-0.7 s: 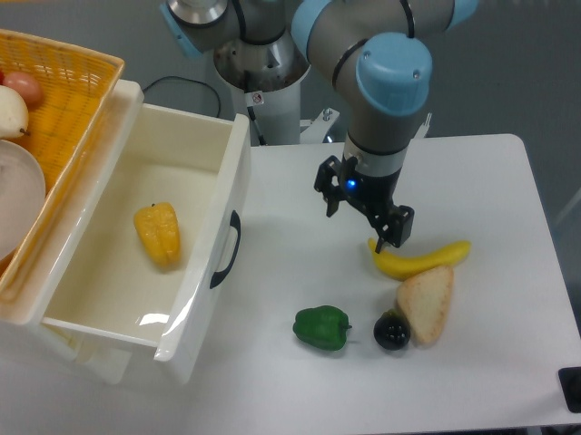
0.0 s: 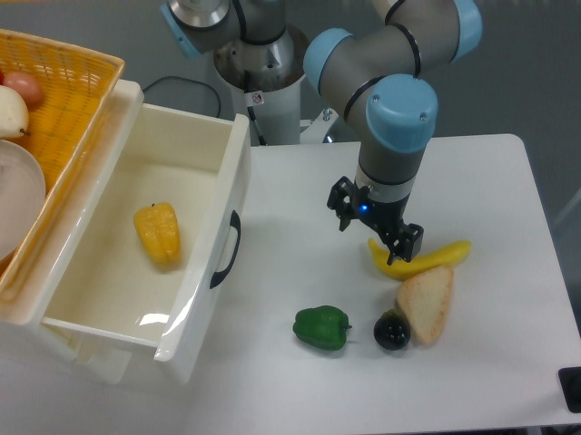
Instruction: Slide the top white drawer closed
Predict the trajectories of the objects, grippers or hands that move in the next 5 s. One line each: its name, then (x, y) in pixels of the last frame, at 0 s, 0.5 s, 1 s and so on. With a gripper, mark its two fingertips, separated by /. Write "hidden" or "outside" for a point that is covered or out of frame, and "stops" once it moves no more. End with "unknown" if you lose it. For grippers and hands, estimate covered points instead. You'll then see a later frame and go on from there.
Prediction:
top white drawer: (153, 237) (153, 237) (153, 237) (153, 237) (153, 237) (153, 237) (150, 238) (145, 239) (131, 237) (109, 232) (92, 227)
yellow bell pepper: (158, 234) (158, 234) (158, 234) (158, 234) (158, 234) (158, 234) (155, 234) (149, 235) (134, 232) (110, 225) hidden
gripper: (392, 260)/(348, 229) (387, 264)/(344, 234) (401, 266)/(356, 239) (404, 270)/(355, 251) (366, 281)/(315, 271) (328, 288)/(278, 274) (309, 290)/(261, 275) (296, 292)/(248, 275) (280, 292)/(231, 274) (254, 290)/(207, 269) (230, 288)/(184, 265)

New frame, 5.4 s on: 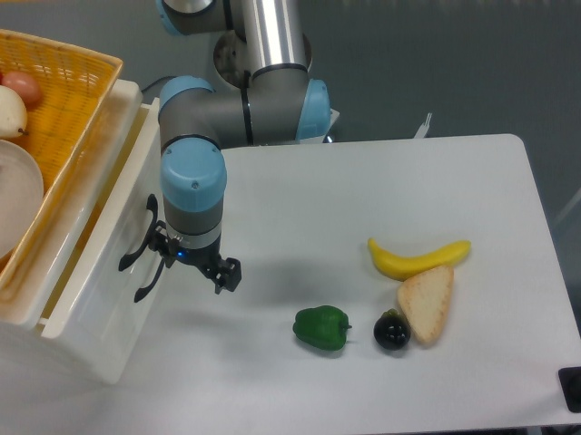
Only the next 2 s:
top white drawer: (80, 224) (73, 221) (67, 219) stops
gripper: (219, 287)/(174, 264) (210, 287)/(166, 262) (204, 286)/(161, 260) (223, 296)/(176, 271) (307, 297)/(258, 273)

